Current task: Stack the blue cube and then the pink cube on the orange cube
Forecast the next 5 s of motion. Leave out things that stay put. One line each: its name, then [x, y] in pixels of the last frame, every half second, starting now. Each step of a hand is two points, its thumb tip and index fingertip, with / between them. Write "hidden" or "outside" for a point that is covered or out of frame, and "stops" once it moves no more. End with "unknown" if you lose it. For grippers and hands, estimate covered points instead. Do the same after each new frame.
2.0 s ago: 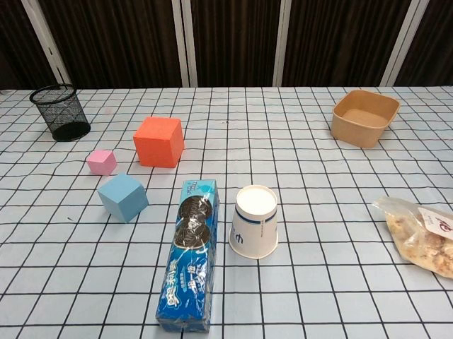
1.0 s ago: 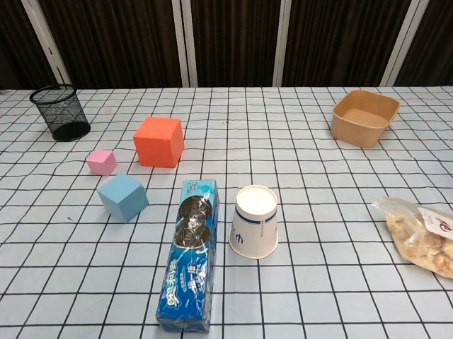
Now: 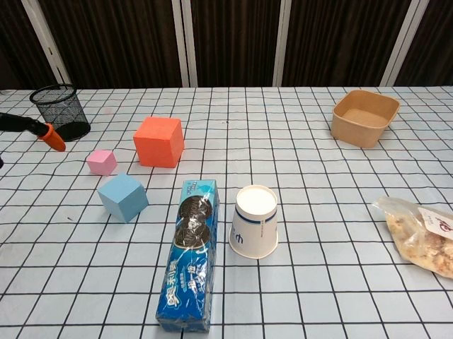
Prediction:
blue cube: [123, 198] [123, 198] [123, 198] [123, 198] [123, 198] [123, 198] [124, 197] [122, 197] [118, 174] [113, 114] [117, 97]
five-fingered robot hand: [0, 212]/[63, 150] [57, 191]/[98, 135] [86, 192]/[119, 148] [96, 201]/[128, 163] [102, 204]/[131, 170] [106, 206]/[133, 174] [111, 206]/[134, 178] [112, 205]/[131, 180] [108, 181]/[127, 155] [108, 118]/[116, 93] [116, 101]/[119, 78]

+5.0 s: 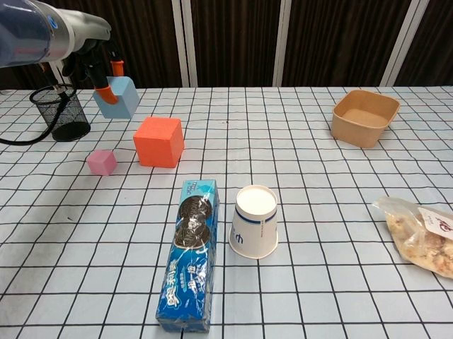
blue cube: [117, 97] [135, 102] [132, 102] [141, 107] [144, 109] [148, 111] [152, 114] stops
five-fingered robot hand: [116, 101]/[119, 78] [135, 106]/[139, 84] [134, 106]/[134, 83] [143, 111]/[144, 88] [145, 113]/[147, 89] [150, 115]/[151, 92] [154, 119]/[155, 95] [154, 121]/[156, 97] [151, 120]/[152, 97] [153, 118]/[156, 96] [150, 113]/[155, 87]

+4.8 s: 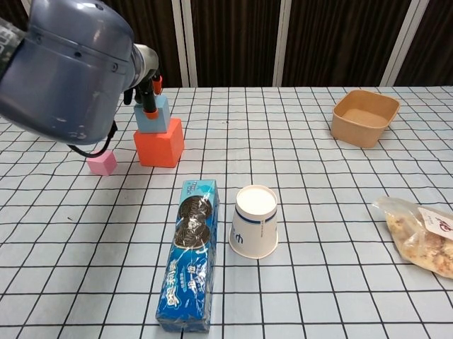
five-fingered robot hand: [154, 118]/[158, 94] [146, 105]/[151, 78] [82, 82]/[95, 56] [68, 122]/[82, 98] [81, 153]/[93, 134] [89, 162]/[99, 143] [93, 165]/[101, 147] [97, 169]/[106, 151] stops

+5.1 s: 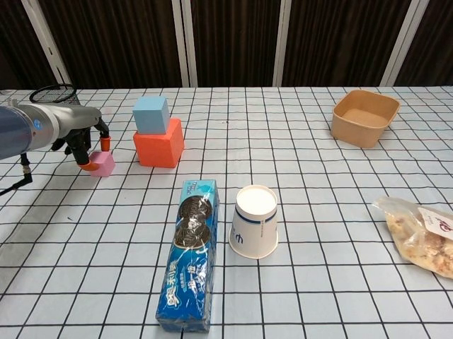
pink cube: [101, 164] [99, 164] [100, 149] [108, 96] [127, 82] [138, 81] [135, 84] [138, 90] [142, 90] [140, 86] [144, 90]
five-fingered robot hand: [99, 167]/[105, 153] [99, 167]/[103, 153] [98, 152]/[103, 137] [107, 99]/[111, 83] [127, 85]/[130, 69] [138, 83]/[140, 67] [135, 87]/[136, 71] [137, 94]/[139, 77] [141, 94]/[144, 77] [139, 90]/[142, 73] [144, 94]/[146, 78]

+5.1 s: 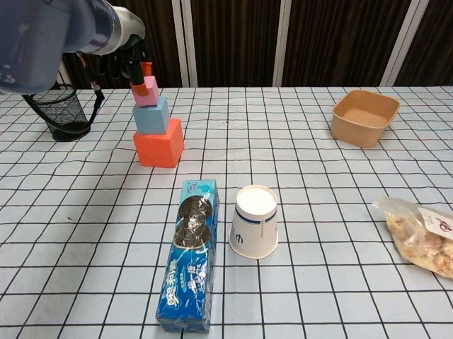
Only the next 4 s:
five-fingered robot hand: [144, 95]/[147, 78] [141, 97]/[144, 80] [140, 98]/[143, 81] [142, 98]/[145, 82] [144, 96]/[147, 81] [139, 87]/[143, 73] [112, 52]/[118, 33] [74, 27]/[87, 8] outside

